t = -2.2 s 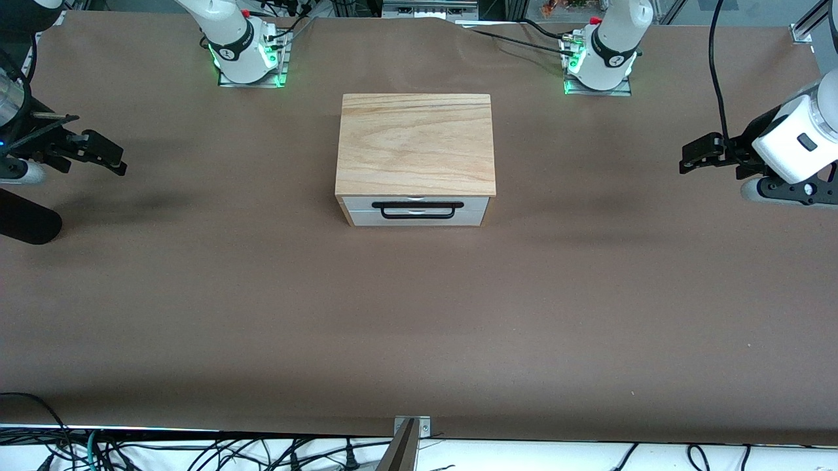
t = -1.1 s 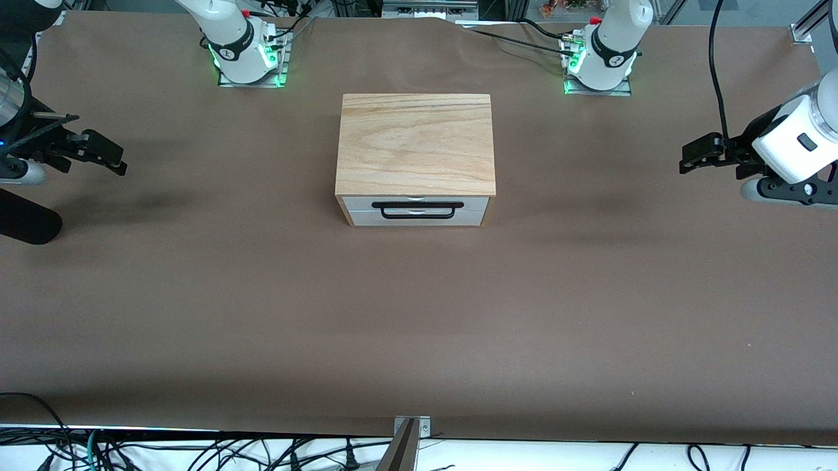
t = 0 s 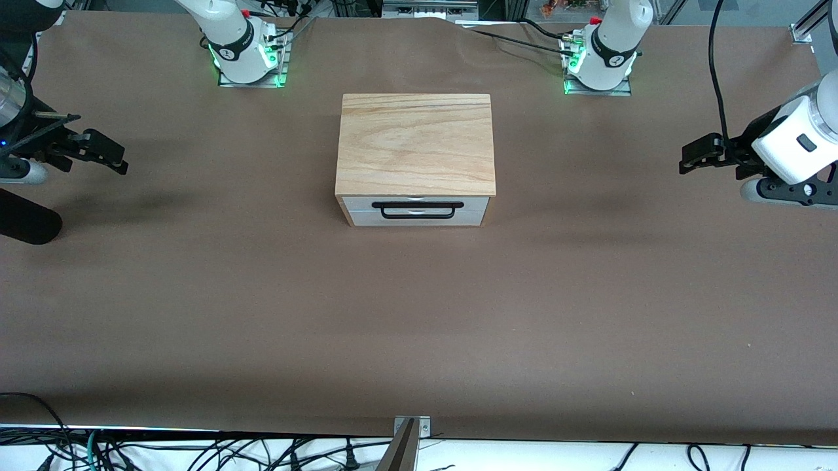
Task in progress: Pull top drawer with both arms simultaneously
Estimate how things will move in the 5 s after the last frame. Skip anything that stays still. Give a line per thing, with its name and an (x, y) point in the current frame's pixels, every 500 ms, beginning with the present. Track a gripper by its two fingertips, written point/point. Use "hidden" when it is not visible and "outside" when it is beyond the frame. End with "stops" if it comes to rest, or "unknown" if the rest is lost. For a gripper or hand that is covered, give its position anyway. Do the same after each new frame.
robot's left gripper: (682, 168)/(734, 173) (678, 172)/(729, 177) (622, 191)/(662, 198) (556, 210)/(582, 220) (519, 227)/(531, 242) (484, 222)/(490, 240) (457, 212)/(461, 230) (447, 207)/(450, 219) (446, 209)/(447, 213) (446, 210)/(447, 213) (445, 219)/(446, 222)
robot's right gripper: (72, 167)/(123, 170) (98, 160)/(148, 160) (172, 171)/(211, 166) (255, 210)/(284, 204) (325, 220)/(346, 210) (361, 227)/(372, 214) (384, 229)/(389, 217) (389, 227)/(393, 218) (393, 215)/(395, 207) (394, 213)/(394, 209) (393, 221)/(393, 217)

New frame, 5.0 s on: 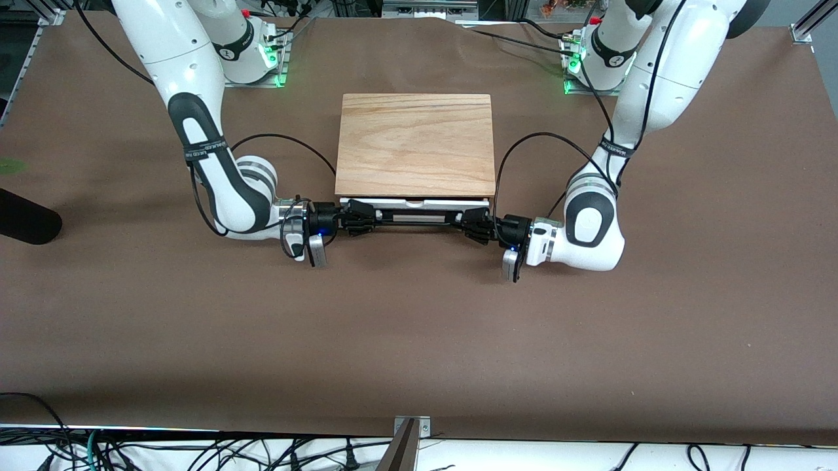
wooden top drawer with white front and black handle: (416, 166) (416, 187) (416, 199) (415, 210) (414, 221) (413, 227) stops
robot's left gripper: (445, 217)/(446, 221) (446, 239)/(447, 243) (447, 259)/(448, 263) (446, 274)/(447, 277) (445, 280)/(446, 282) (459, 290)/(462, 296) (459, 287)/(464, 297) (470, 282)/(478, 297) (520, 264)/(535, 282) (582, 253)/(608, 276) (664, 238)/(708, 265)
robot's right gripper: (393, 220)/(393, 216) (393, 242)/(393, 239) (393, 263)/(394, 260) (391, 276)/(391, 274) (390, 281)/(390, 278) (384, 291)/(385, 286) (377, 298)/(379, 284) (362, 290)/(371, 275) (292, 284)/(305, 263) (199, 271)/(226, 246) (139, 216)/(180, 200)

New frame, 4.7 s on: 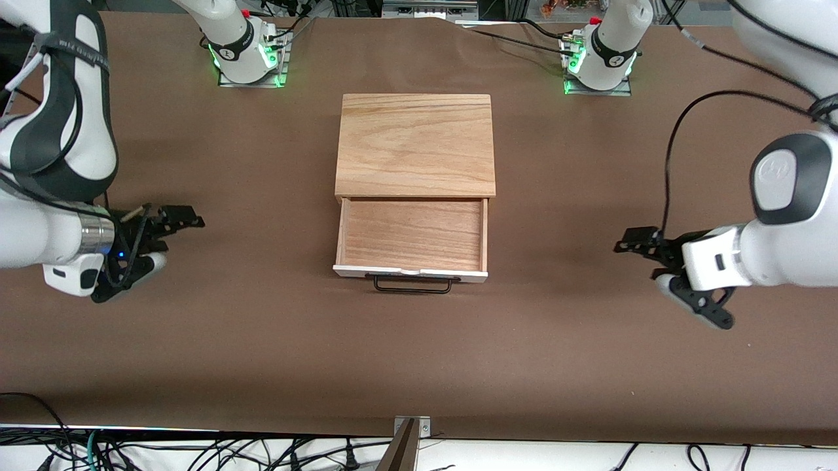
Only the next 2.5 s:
robot's left gripper: (621, 247)/(655, 272) (706, 229)/(761, 253) (721, 200)/(781, 206) (716, 174)/(773, 178) (705, 170)/(758, 174) (703, 170)/(755, 175)
robot's right gripper: (165, 242)/(199, 220) (124, 211)/(167, 199) (93, 170)/(138, 162) (54, 150)/(106, 146) (51, 152)/(101, 153) (42, 160)/(94, 161)

